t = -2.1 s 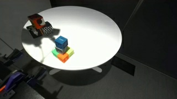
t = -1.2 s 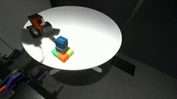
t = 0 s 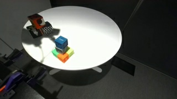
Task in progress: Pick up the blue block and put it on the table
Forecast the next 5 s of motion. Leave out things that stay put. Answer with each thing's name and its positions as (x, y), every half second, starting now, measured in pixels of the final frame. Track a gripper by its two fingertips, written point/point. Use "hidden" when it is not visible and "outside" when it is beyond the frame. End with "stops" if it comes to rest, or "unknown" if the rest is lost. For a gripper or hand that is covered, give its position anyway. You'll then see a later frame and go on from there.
gripper: outside outside outside outside outside outside outside (54, 8)/(42, 2) (60, 19)/(47, 13) (61, 21)/(48, 15) (63, 24)/(50, 18)

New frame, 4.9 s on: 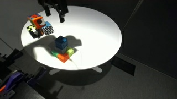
blue block: (61, 42) (61, 42) (61, 42) (61, 42) (61, 42) (61, 43) (61, 42) (60, 39) (56, 35) (53, 33) (53, 35)
gripper: (62, 22)/(49, 17) (64, 28)/(52, 23) (65, 35)/(53, 29) (66, 41)/(55, 35) (65, 44)/(55, 38) (65, 46)/(56, 41) (63, 45)/(57, 42) (61, 41)/(55, 38) (57, 37)/(51, 34) (53, 35)/(47, 32) (52, 37)/(47, 35)

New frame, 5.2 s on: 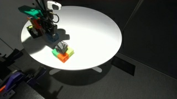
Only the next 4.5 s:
blue block: (53, 36) (55, 37) (55, 38) (55, 39) stops
gripper: (53, 38)/(48, 35) (56, 38)/(51, 35) (58, 38)/(53, 36) (59, 38)/(51, 35) (57, 39)/(49, 35) (53, 38)/(45, 33) (47, 35)/(38, 30) (39, 32)/(30, 26) (30, 28)/(20, 22) (18, 27)/(8, 20)

